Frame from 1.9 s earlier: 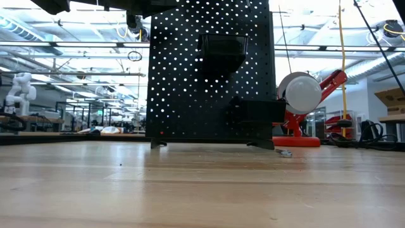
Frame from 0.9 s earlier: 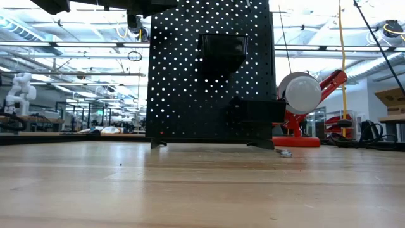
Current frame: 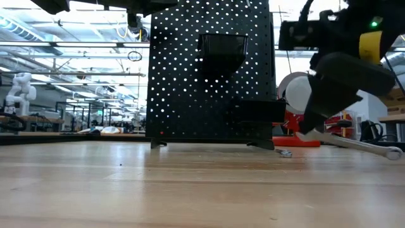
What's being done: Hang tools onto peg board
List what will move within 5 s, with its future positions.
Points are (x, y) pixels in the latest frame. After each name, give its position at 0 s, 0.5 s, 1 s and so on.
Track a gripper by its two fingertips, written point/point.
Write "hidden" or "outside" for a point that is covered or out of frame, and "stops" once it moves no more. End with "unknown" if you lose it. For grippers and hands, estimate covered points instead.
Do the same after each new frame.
large silver wrench: (350, 144) (356, 155) (352, 161) stops
robot's right gripper: (302, 122)/(302, 122) (303, 143)/(303, 141) (280, 115)/(278, 114) outside outside outside outside outside outside outside outside

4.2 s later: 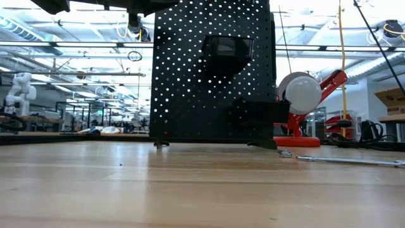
black pegboard with bins: (213, 68) (213, 68) (213, 68) (213, 68) (213, 68) (213, 68) (213, 68) (213, 68) (213, 68) (213, 68) (221, 67)

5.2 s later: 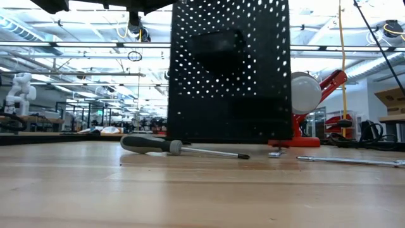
black pegboard with bins: (229, 66) (234, 65) (234, 65) (239, 65) (240, 65) (242, 64) (245, 64) (248, 64) stops
small silver wrench: (277, 153) (261, 161) stops
robot's left gripper: outside outside outside outside outside outside (175, 29)/(176, 29) (174, 49)/(176, 44) (196, 51)/(193, 43) (201, 50)/(197, 46) (197, 48)/(192, 44)

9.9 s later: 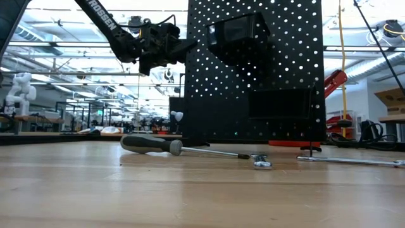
robot's left gripper: (198, 46)/(194, 43) (197, 45)/(193, 42) (195, 42)/(190, 40) (196, 37)/(192, 36) (195, 36)/(190, 36) (193, 35)/(188, 35) (193, 36)/(188, 36) (193, 37)/(188, 36) (191, 36)/(186, 34) stops

